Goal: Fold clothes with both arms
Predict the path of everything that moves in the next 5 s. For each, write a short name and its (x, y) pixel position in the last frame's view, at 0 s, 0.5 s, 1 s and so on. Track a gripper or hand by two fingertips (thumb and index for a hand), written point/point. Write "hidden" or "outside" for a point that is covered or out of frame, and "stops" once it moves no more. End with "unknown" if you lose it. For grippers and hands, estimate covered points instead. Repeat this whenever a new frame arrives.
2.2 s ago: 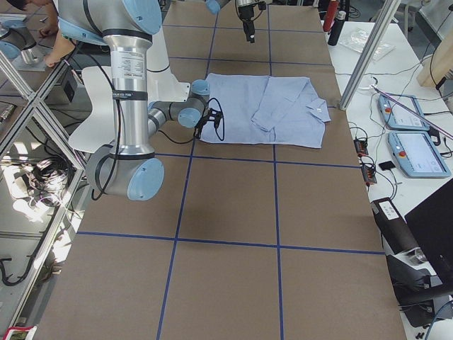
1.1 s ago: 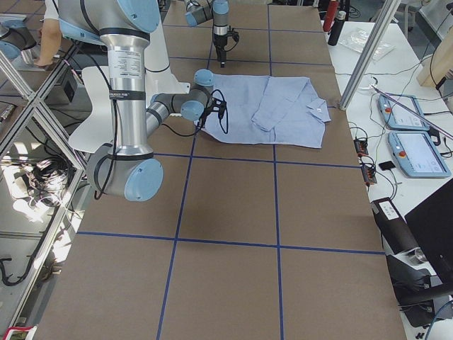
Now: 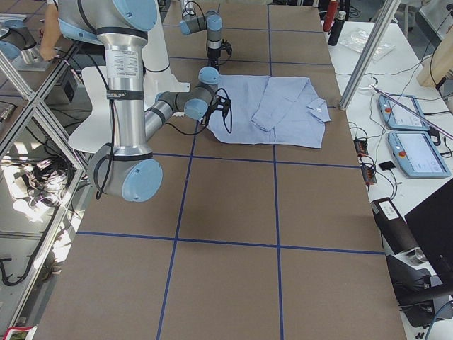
light blue shirt: (267, 110) (267, 110) (267, 110) (267, 110) (267, 110) (266, 109) (266, 108) (265, 108) (260, 105) (253, 103) (250, 101)
robot's left gripper: (213, 72)/(215, 77) (212, 71)/(214, 76) (211, 72)/(213, 77) (211, 73)/(212, 78) (211, 74)/(212, 77) (211, 74)/(211, 76) (212, 73)/(212, 73) (210, 67)/(210, 67) (203, 59)/(203, 59) (199, 55)/(199, 55) (199, 56)/(199, 56)
robot's right gripper: (206, 124)/(206, 124) (208, 125)/(208, 125) (208, 125)/(208, 125) (208, 125)/(208, 125) (208, 126)/(208, 126) (209, 126)/(209, 126) (210, 125)/(210, 125) (206, 118)/(206, 118) (198, 112)/(198, 112) (195, 115)/(195, 115) (196, 119)/(196, 119)

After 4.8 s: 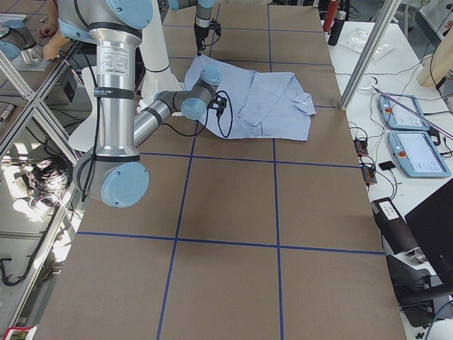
light blue shirt: (250, 101) (251, 102) (251, 102) (252, 102) (253, 102) (256, 102) (258, 102) (263, 102) (268, 103) (272, 102) (276, 102)
hand on the left: (40, 30)/(38, 35) (40, 30)/(39, 35) (41, 30)/(39, 35) (41, 30)/(39, 35) (41, 30)/(39, 36) (41, 30)/(39, 36) (41, 30)/(40, 36) (41, 30)/(39, 36) (42, 32)/(41, 36) (45, 34)/(43, 38) (49, 36)/(46, 39)
robot's left gripper: (199, 55)/(199, 56) (199, 57)/(199, 57) (199, 57)/(199, 57) (202, 57)/(202, 57) (207, 53)/(207, 54) (209, 53)/(209, 53) (216, 50)/(216, 50) (230, 50)/(230, 50) (247, 51)/(247, 51) (260, 47)/(261, 47) (272, 51)/(272, 51)
robot's right gripper: (195, 117)/(195, 117) (197, 120)/(196, 120) (198, 121)/(198, 121) (199, 121)/(199, 121) (202, 120)/(202, 120) (211, 116)/(211, 116) (218, 114)/(217, 114) (233, 111)/(233, 111) (253, 109)/(253, 109) (274, 110)/(274, 111) (288, 109)/(288, 109)

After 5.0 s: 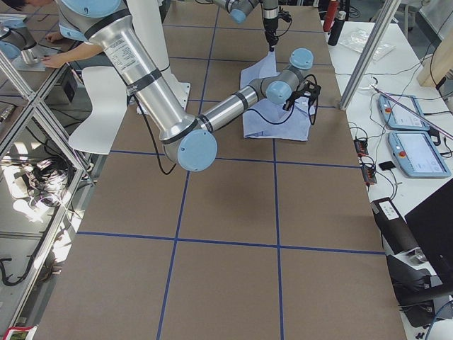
white chair: (100, 113) (100, 113) (100, 113) (100, 113) (100, 113) (100, 114) (99, 116) (97, 120) (95, 124) (93, 129) (92, 132)
hand on the right: (44, 59)/(42, 64) (45, 59)/(45, 65) (45, 58)/(47, 65) (43, 55)/(47, 62) (44, 52)/(48, 59) (44, 48)/(50, 56) (43, 45)/(51, 53) (44, 46)/(51, 54) (45, 49)/(51, 56) (48, 54)/(53, 61) (54, 67)/(59, 74)
robot's left gripper: (273, 51)/(273, 51) (282, 51)/(283, 51) (285, 55)/(285, 55) (281, 60)/(281, 60) (281, 62)/(281, 62) (281, 63)/(281, 63) (281, 63)/(281, 63) (281, 62)/(282, 64) (281, 51)/(287, 57) (279, 47)/(285, 52) (279, 45)/(285, 51)
robot's right gripper: (289, 109)/(289, 109) (297, 112)/(297, 112) (297, 117)/(297, 117) (291, 119)/(291, 120) (291, 122)/(290, 122) (292, 126)/(292, 126) (294, 124)/(294, 124) (296, 120)/(294, 125) (289, 118)/(285, 133) (264, 124)/(260, 139) (253, 129)/(249, 142)

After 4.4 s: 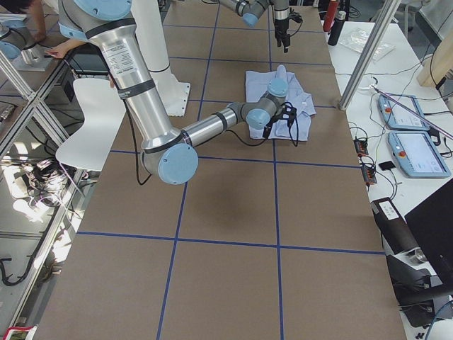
light blue shirt: (279, 106) (279, 106) (279, 106) (279, 106) (279, 106) (278, 106) (273, 110) (256, 115) (236, 121) (227, 124) (227, 124)
white chair: (93, 127) (92, 131) (91, 135) stops
hand on the right: (46, 50)/(51, 57) (52, 63)/(57, 70) (58, 76)/(63, 83) (54, 83)/(57, 90) (28, 76)/(27, 83) (28, 76)/(26, 83) (28, 76)/(26, 83) (28, 76)/(26, 83) (28, 76)/(27, 83) (29, 74)/(28, 81) (30, 71)/(30, 78)
robot's left gripper: (279, 48)/(285, 53) (279, 46)/(285, 51) (279, 45)/(285, 50) (278, 45)/(285, 50) (279, 45)/(285, 50) (278, 45)/(284, 50) (276, 42)/(283, 47) (274, 41)/(281, 46) (269, 47)/(274, 52) (253, 63)/(257, 69) (245, 76)/(250, 81)
robot's right gripper: (270, 122)/(266, 137) (254, 128)/(250, 142) (254, 129)/(251, 140) (257, 130)/(255, 140) (257, 131)/(255, 140) (255, 133)/(255, 133) (235, 129)/(235, 130) (195, 125)/(195, 125) (187, 117)/(186, 120) (218, 94)/(214, 109) (226, 89)/(222, 106)

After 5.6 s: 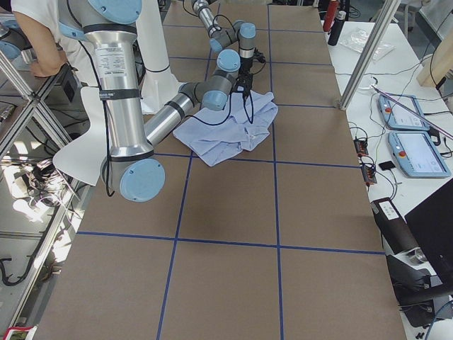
hand on the right: (32, 67)/(33, 74) (35, 64)/(37, 71) (39, 61)/(41, 69) (41, 61)/(44, 67) (42, 60)/(44, 66) (42, 57)/(45, 63) (42, 55)/(46, 60) (45, 55)/(51, 60) (40, 57)/(44, 63) (34, 60)/(36, 66) (29, 63)/(29, 69)
robot's left gripper: (242, 83)/(247, 89) (242, 84)/(246, 89) (243, 87)/(244, 88) (243, 86)/(243, 86) (242, 82)/(244, 86) (241, 81)/(245, 87) (241, 81)/(245, 87) (240, 82)/(244, 88) (240, 85)/(242, 88) (241, 86)/(241, 86) (254, 79)/(254, 79)
robot's right gripper: (227, 90)/(223, 107) (228, 90)/(223, 108) (228, 91)/(223, 108) (229, 92)/(225, 109) (230, 92)/(225, 109) (230, 92)/(225, 109) (230, 92)/(225, 109) (231, 92)/(226, 109) (232, 92)/(227, 109) (233, 92)/(227, 109) (237, 91)/(231, 108)

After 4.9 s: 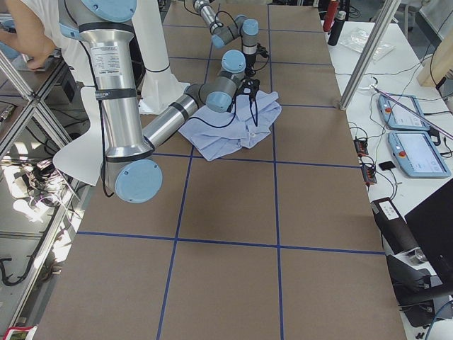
light blue shirt: (231, 121) (244, 109) (252, 107) (258, 107) stops
white chair: (91, 137) (91, 137) (91, 137) (91, 137) (91, 137) (91, 137) (90, 138) (86, 139) (83, 141) (80, 146) (76, 151)
hand on the right: (30, 62)/(30, 69) (26, 64)/(26, 70) (23, 63)/(24, 69) (19, 61)/(21, 68) (50, 74)/(49, 80) (94, 92)/(89, 97) (111, 100)/(103, 104) (101, 99)/(92, 100) (95, 100)/(86, 100) (86, 105)/(76, 106) (77, 111)/(66, 111)
robot's left gripper: (250, 81)/(250, 81) (275, 74)/(275, 74) (295, 80)/(296, 80) (303, 83)/(303, 83) (303, 79)/(307, 80) (289, 62)/(295, 65) (271, 46)/(276, 50) (267, 43)/(271, 47) stops
robot's right gripper: (236, 91)/(230, 109) (240, 87)/(235, 105) (243, 86)/(238, 104) (244, 86)/(239, 104) (246, 86)/(241, 104) (246, 86)/(243, 103) (255, 89)/(255, 102) (262, 97)/(264, 108) (262, 97)/(264, 106) (259, 103)/(262, 112) (259, 108)/(261, 116)

